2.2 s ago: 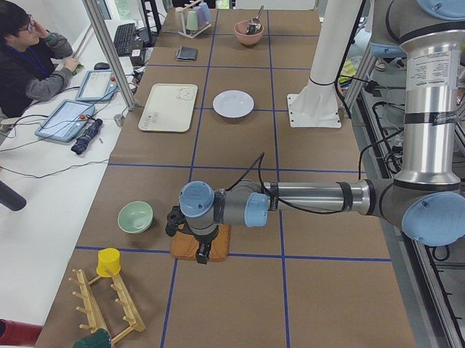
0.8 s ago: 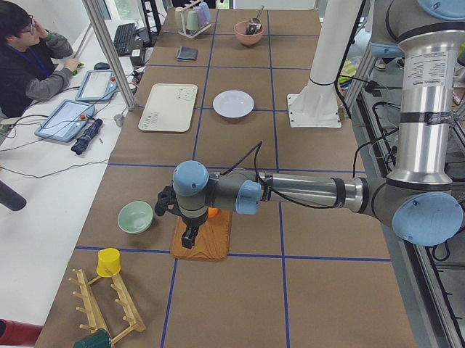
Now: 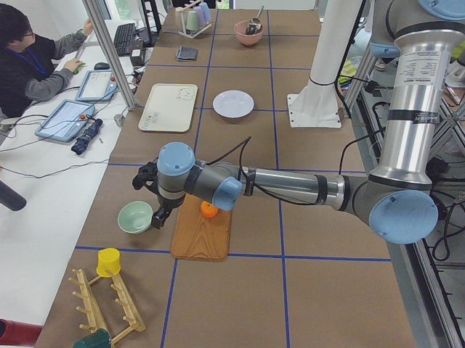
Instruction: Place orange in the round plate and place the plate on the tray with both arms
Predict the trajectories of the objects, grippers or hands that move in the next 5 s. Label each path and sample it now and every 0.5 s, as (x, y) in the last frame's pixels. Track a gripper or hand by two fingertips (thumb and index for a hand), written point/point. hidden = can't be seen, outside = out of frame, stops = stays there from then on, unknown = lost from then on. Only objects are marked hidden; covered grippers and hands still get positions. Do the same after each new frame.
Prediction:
orange: (209, 209) (209, 209) (209, 209) (209, 209) (209, 209) (209, 207) (210, 203) (210, 199) (215, 169) (221, 136) (227, 103)
hand on the left: (78, 60)/(84, 62) (78, 60)/(85, 62) (79, 59)/(86, 62) (79, 58)/(86, 61) (80, 57)/(86, 61) (83, 57)/(90, 61) (91, 59)/(99, 63) (99, 61)/(108, 64) stops
hand on the right: (91, 28)/(92, 20) (103, 29)/(107, 22) (116, 30)/(122, 25) (125, 30)/(133, 27) (123, 30)/(131, 27) (122, 29)/(130, 27) stops
robot's left gripper: (161, 224)/(177, 203) (170, 206)/(185, 186) (184, 202)/(195, 183) (196, 207)/(205, 189) (202, 211)/(210, 194) (203, 219)/(212, 202) (208, 216)/(216, 199) (209, 209)/(215, 196) (205, 180)/(211, 167) (217, 134)/(219, 123) (230, 108)/(230, 99)
robot's right gripper: (220, 3)/outside (218, 13)/(217, 9) (218, 34)/(219, 29) (222, 50)/(225, 44) (224, 53)/(226, 46) (224, 53)/(226, 47) (223, 53)/(225, 47) (224, 54)/(226, 47) (224, 54)/(226, 48) (223, 56)/(226, 50) (222, 59)/(228, 56)

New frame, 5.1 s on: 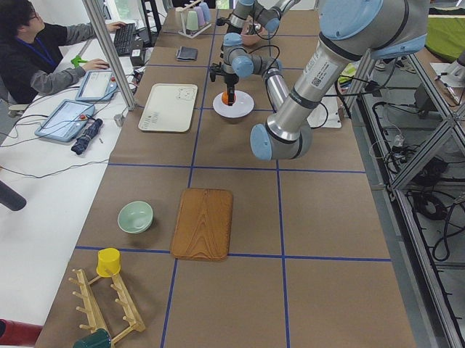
hand on the left: (100, 62)/(109, 65) (100, 62)/(109, 65) (100, 62)/(109, 65) (100, 62)/(109, 65) (100, 62)/(109, 65) (100, 62)/(109, 65) (96, 60)/(105, 63) (89, 57)/(97, 60) (83, 54)/(90, 57) stops
hand on the right: (118, 28)/(126, 25) (118, 28)/(126, 25) (119, 28)/(127, 25) (120, 29)/(128, 26) (121, 31)/(130, 28) (121, 32)/(129, 29) (115, 32)/(122, 30) (105, 33)/(111, 29) (95, 33)/(99, 29) (86, 39)/(86, 37) (77, 46)/(73, 47)
robot's left gripper: (230, 106)/(230, 98) (232, 106)/(232, 98) (233, 111)/(233, 103) (230, 106)/(230, 95) (216, 113)/(220, 102) (186, 138)/(197, 128) (172, 204)/(184, 185) (180, 242)/(189, 217) (183, 245)/(190, 219) stops
robot's right gripper: (223, 59)/(228, 57) (228, 64)/(233, 64) (232, 67)/(236, 67) (233, 68)/(237, 68) (234, 71)/(239, 72) (237, 75)/(242, 79) (239, 76)/(244, 80) (240, 79)/(245, 82) (243, 88)/(249, 90) (244, 95)/(251, 97) (243, 96)/(250, 98)

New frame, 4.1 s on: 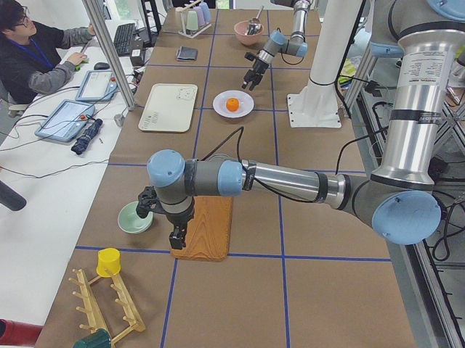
orange: (232, 104) (232, 104) (232, 104) (232, 104) (232, 105) (230, 105) (228, 106) (227, 105) (218, 104) (198, 101) (177, 98)
white round plate: (233, 104) (233, 104) (233, 104) (233, 104) (233, 104) (231, 105) (230, 104) (230, 101) (223, 99) (203, 96) (184, 94)
hand on the right: (93, 33)/(97, 29) (84, 41)/(83, 39) (75, 48)/(70, 49) (68, 53)/(60, 57) (69, 53)/(63, 57) (75, 52)/(76, 57) (79, 52)/(86, 57) stops
robot's right gripper: (244, 90)/(250, 92) (244, 95)/(251, 97) (243, 96)/(250, 98) (242, 96)/(249, 98) (241, 98)/(247, 99) (243, 99)/(244, 99) (241, 95)/(242, 96) (241, 91)/(241, 91) (239, 86)/(240, 86) (227, 79)/(228, 79) (199, 85)/(199, 86)

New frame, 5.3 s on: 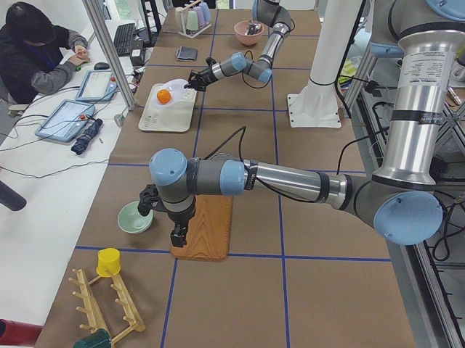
white round plate: (171, 93) (169, 97) (166, 101) stops
robot's left gripper: (183, 243)/(191, 217) (183, 243)/(191, 217) (183, 242)/(191, 217) (183, 242)/(191, 216) (184, 243)/(191, 218) (185, 245)/(192, 219) (188, 243)/(195, 217) (189, 241)/(195, 215) (192, 244)/(198, 218) (200, 249)/(206, 223) (207, 251)/(212, 224)
robot's right gripper: (185, 89)/(186, 90) (177, 95)/(177, 96) (179, 97)/(181, 98) (188, 90)/(197, 95) (195, 82)/(205, 81) (198, 58)/(204, 51) (200, 30)/(201, 21) (212, 9)/(210, 2) outside outside outside

